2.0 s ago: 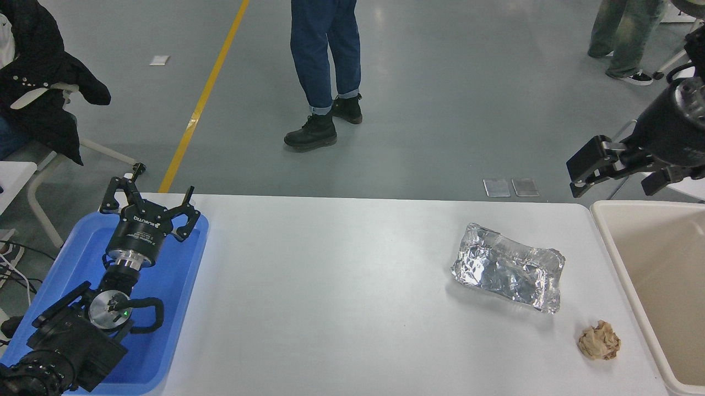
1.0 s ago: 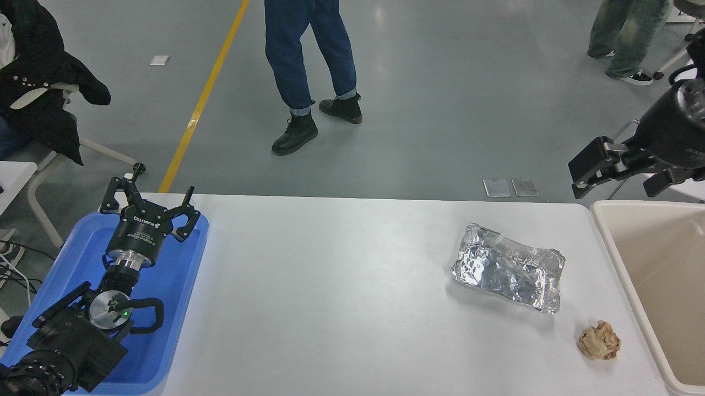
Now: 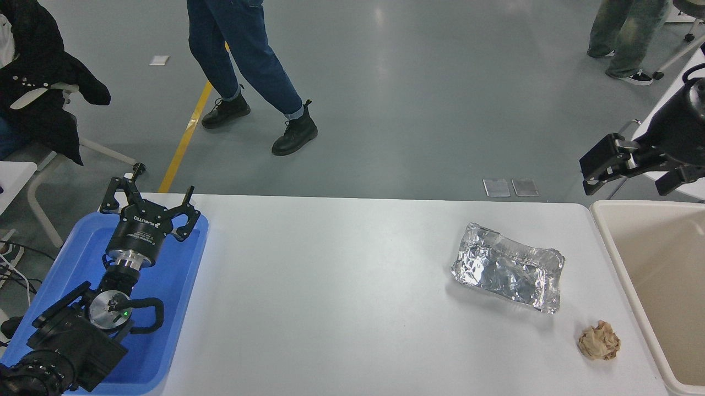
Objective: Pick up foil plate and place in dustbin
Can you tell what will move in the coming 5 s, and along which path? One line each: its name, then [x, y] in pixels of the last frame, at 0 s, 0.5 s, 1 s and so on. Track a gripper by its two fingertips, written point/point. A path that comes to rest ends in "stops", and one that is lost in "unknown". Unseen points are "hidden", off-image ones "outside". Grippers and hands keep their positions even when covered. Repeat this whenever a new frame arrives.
silver foil plate: [508, 268] [508, 268] [508, 268] [508, 268] [508, 268] [507, 269] [505, 270] [504, 259] [504, 185] [534, 146] [616, 148]
robot's right gripper: [593, 187]/[662, 188] [573, 214]/[630, 222] [574, 247]/[625, 260] [550, 269]/[595, 283] [542, 283]/[570, 291] [551, 294]/[551, 294] [552, 297]/[552, 297] [558, 282]/[558, 282] [565, 199]/[565, 199] [589, 156]/[589, 156] [703, 167]/[703, 167]

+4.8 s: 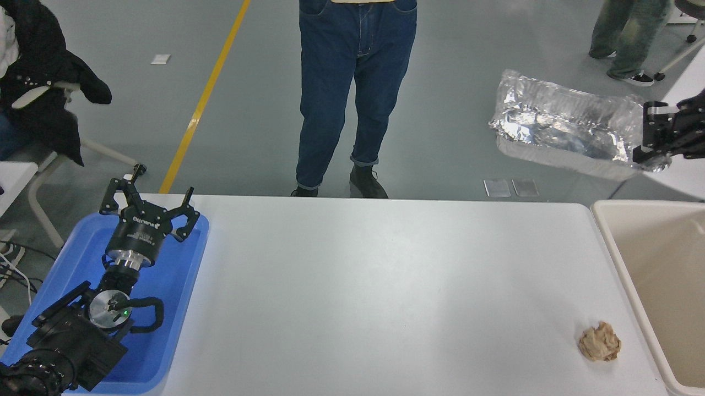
silver foil plate: [574, 126] [675, 178] [701, 234] [696, 244] [695, 248] hidden hidden hidden hidden hidden hidden
robot's right gripper: [630, 153]/[630, 153] outside outside outside outside outside outside outside [658, 304]/outside [670, 333]/outside [680, 313]/outside

